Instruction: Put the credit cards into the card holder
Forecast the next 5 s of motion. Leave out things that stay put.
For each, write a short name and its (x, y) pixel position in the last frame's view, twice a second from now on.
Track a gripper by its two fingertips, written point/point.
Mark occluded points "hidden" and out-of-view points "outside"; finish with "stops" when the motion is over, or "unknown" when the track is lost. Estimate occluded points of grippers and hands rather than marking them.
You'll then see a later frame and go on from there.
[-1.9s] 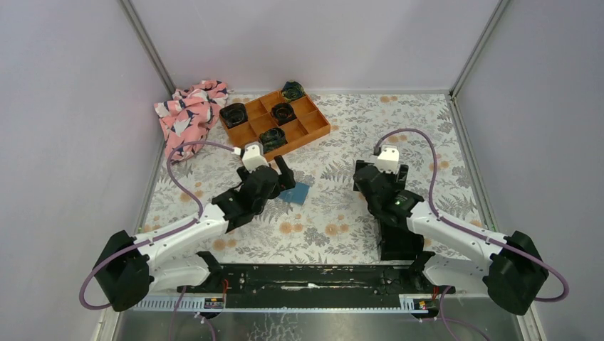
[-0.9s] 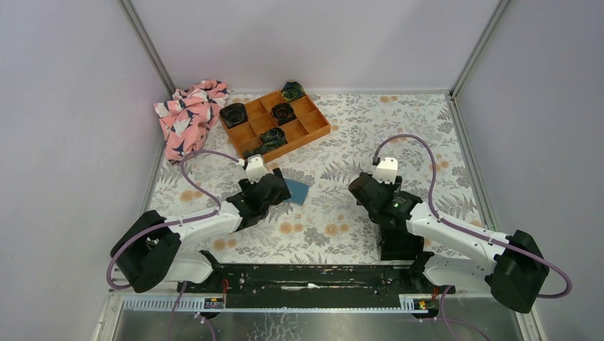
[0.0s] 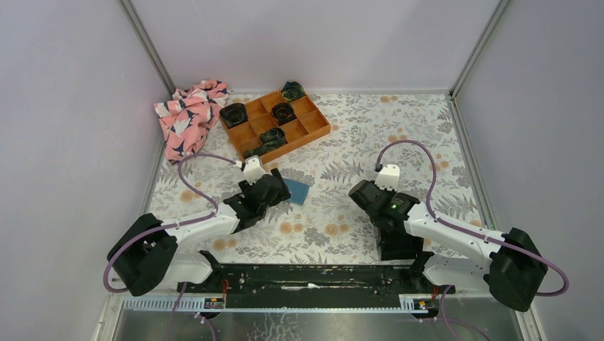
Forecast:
black card box: (400, 235) (395, 232) (388, 223) (379, 202) (371, 170) (364, 139) stops
robot's left gripper: (265, 193)/(285, 186) (265, 194)/(285, 186) (264, 194)/(284, 186) (264, 196)/(284, 187) (265, 193)/(284, 185) (265, 190)/(283, 180) (264, 186)/(282, 176) (255, 187)/(273, 176) (227, 163)/(241, 143) (200, 144)/(205, 121) (210, 147)/(216, 129)
robot's right gripper: (376, 202)/(383, 203) (377, 199)/(378, 199) (371, 192)/(371, 192) (363, 175)/(363, 175) (353, 144)/(353, 144) (346, 118)/(346, 118) (340, 121)/(351, 120) (326, 138)/(339, 135) (324, 160)/(337, 158) (316, 161)/(328, 158) (312, 157)/(324, 154)

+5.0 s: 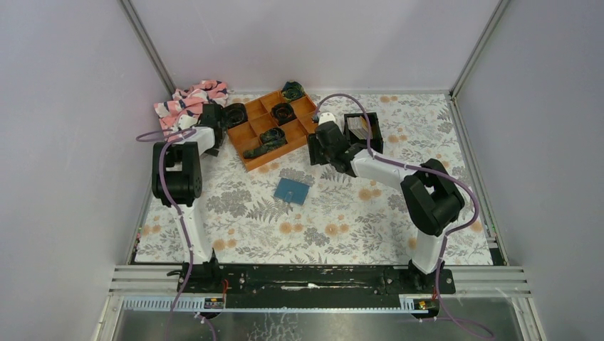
orange compartment tray with dark rolls: (275, 126) (279, 124) (285, 123) (293, 123) stops
robot's left gripper: (211, 147)/(216, 129) (212, 139)/(218, 121) (223, 132)/(230, 115) (228, 133)/(237, 114) (242, 150)/(255, 132) (263, 173)/(282, 162) (265, 179)/(284, 170) (267, 180)/(286, 171) (267, 182)/(287, 173) (269, 186)/(287, 178) (269, 190)/(287, 183)
robot's right gripper: (312, 155)/(324, 152) (320, 145)/(333, 143) (327, 135)/(339, 134) (326, 146)/(338, 144) (318, 176)/(330, 173) (311, 187)/(320, 187) (305, 189)/(313, 191) (303, 191)/(309, 193) (303, 191)/(304, 191) (303, 184)/(304, 184) (308, 178)/(311, 178)

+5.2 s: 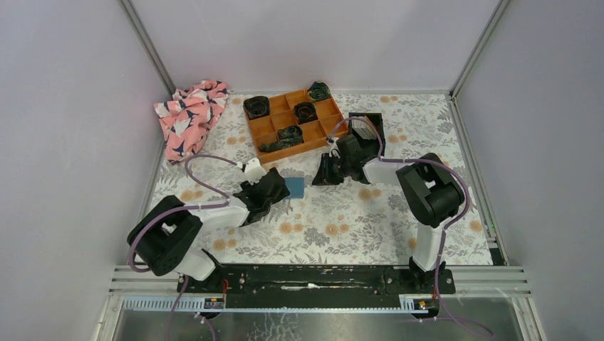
blue card holder: (290, 187) (290, 187) (288, 187) (288, 187) (288, 186) (288, 186) (289, 184) (295, 183) (303, 187) (307, 191) (311, 194)
robot's left gripper: (265, 194)/(283, 185) (256, 191)/(275, 182) (251, 186)/(269, 177) (256, 178)/(274, 169) (263, 176)/(279, 168) (267, 174)/(282, 166) (270, 174)/(283, 166) (281, 178)/(291, 170) (290, 192)/(300, 185) (299, 207)/(308, 199) (297, 211)/(306, 203)
robot's right gripper: (313, 183)/(315, 183) (305, 202)/(308, 201) (301, 206)/(303, 206) (297, 203)/(299, 202) (298, 199)/(300, 199) (301, 196)/(303, 196) (304, 191)/(305, 191) (305, 190)/(307, 190) (314, 185)/(316, 185) (321, 184)/(329, 182) (315, 183)/(326, 179)

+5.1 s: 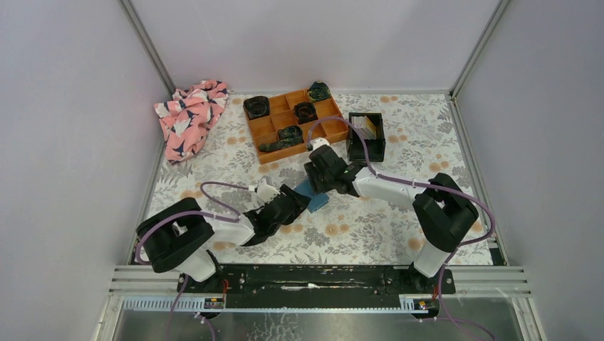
robot's left gripper: (298, 211)/(308, 202) (304, 209)/(311, 202) (304, 209)/(310, 203) (304, 209)/(309, 203) (304, 210)/(308, 204) (305, 211)/(309, 205) (309, 210)/(314, 202) (313, 206)/(320, 197) (313, 205)/(318, 195) (302, 204)/(307, 196) (291, 194)/(296, 186)
robot's right gripper: (313, 186)/(325, 181) (311, 193)/(324, 186) (311, 193)/(323, 186) (311, 193)/(321, 185) (312, 191)/(316, 187) (315, 188)/(316, 187) (320, 186)/(320, 186) (323, 186)/(323, 186) (329, 185)/(330, 185) (323, 180)/(331, 178) (324, 183)/(332, 179)

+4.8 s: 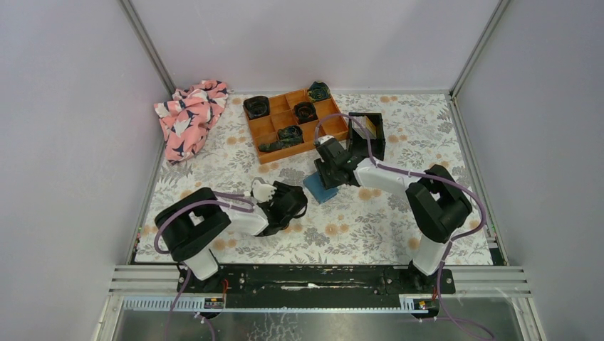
blue card holder: (320, 187) (320, 187) (320, 186) (322, 184) (324, 182) (327, 180) stops
robot's left gripper: (293, 198)/(297, 191) (291, 192)/(296, 184) (294, 187)/(299, 182) (298, 186)/(304, 181) (306, 182)/(310, 178) (310, 181)/(313, 176) (312, 181)/(316, 176) (315, 180)/(318, 176) (311, 184)/(316, 179) (296, 197)/(302, 191) (285, 205)/(294, 199)
robot's right gripper: (325, 184)/(333, 181) (322, 183)/(331, 179) (320, 183)/(329, 179) (320, 183)/(328, 178) (323, 179)/(328, 176) (329, 176)/(330, 176) (335, 174)/(336, 174) (336, 176)/(337, 176) (340, 178)/(340, 178) (349, 182)/(349, 182) (356, 184)/(364, 186)

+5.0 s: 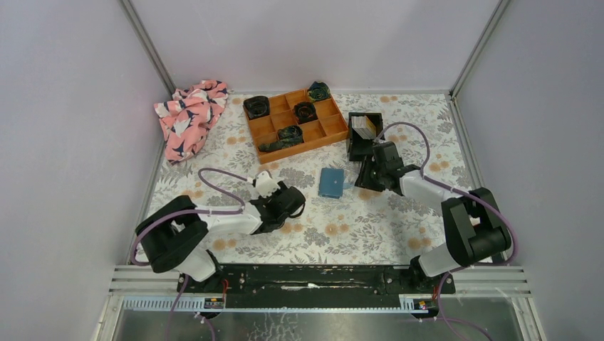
gold credit card: (371, 126) hidden (371, 126) (371, 126) (371, 126) (371, 126) (371, 126) (371, 127) (371, 129) (372, 145) (360, 167)
robot's left gripper: (284, 205)/(294, 199) (271, 196)/(294, 185) (277, 172)/(299, 162) (279, 172)/(300, 163) (280, 172)/(301, 163) (282, 172)/(302, 163) (282, 172)/(303, 163) (283, 172)/(303, 163) (284, 172)/(305, 163) (287, 168)/(309, 161) (304, 169)/(323, 172)
robot's right gripper: (356, 184)/(364, 185) (358, 140)/(375, 142) (360, 115)/(371, 116) (363, 122)/(374, 124) (362, 121)/(374, 124) (361, 122)/(368, 123) (361, 121)/(366, 122) (364, 122)/(366, 122) (371, 119)/(372, 119) (378, 136)/(378, 136) (361, 172)/(361, 172)

